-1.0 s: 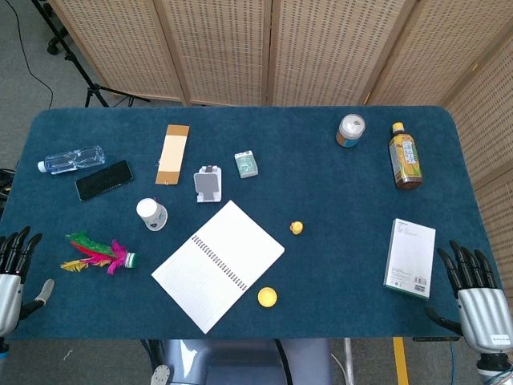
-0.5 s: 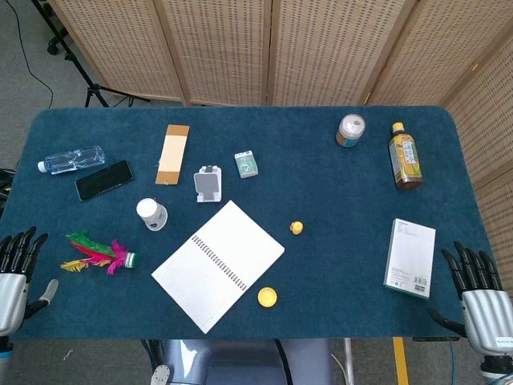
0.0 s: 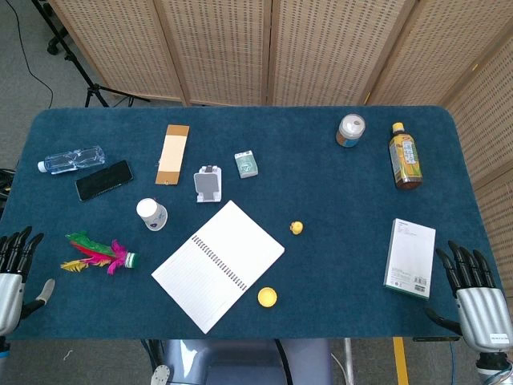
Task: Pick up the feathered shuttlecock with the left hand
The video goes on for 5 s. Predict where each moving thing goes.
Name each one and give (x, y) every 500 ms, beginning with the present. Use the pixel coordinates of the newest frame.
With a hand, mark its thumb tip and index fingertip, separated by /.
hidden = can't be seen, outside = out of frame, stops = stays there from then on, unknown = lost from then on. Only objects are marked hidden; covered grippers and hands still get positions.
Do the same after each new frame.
feathered shuttlecock: (102, 254) (102, 254) (102, 254) (102, 254) (102, 254) (102, 254) (102, 254) (102, 254) (102, 254) (102, 251) (102, 233)
left robot hand: (52, 281)/(42, 234) (50, 263)/(53, 231) (53, 253)/(58, 233) (56, 247)/(62, 235) (61, 243)/(65, 234) (68, 239)/(72, 231) (63, 240)/(67, 232) (67, 238)/(71, 231) (71, 236)/(75, 233) (73, 231)/(76, 228) (80, 209)/(83, 206)

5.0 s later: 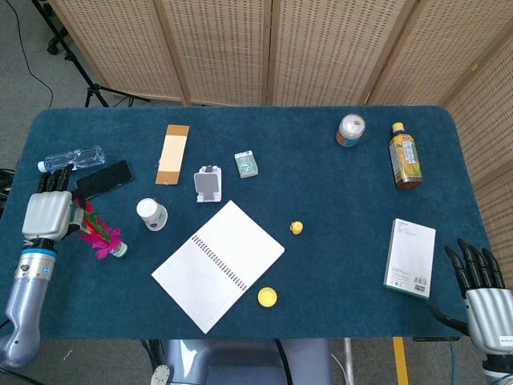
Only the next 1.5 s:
feathered shuttlecock: (102, 233) (110, 201) (113, 204) (119, 206)
left robot hand: (80, 209)/(83, 206) (96, 207)/(98, 203) (93, 211)/(96, 201) (88, 204)/(88, 169)

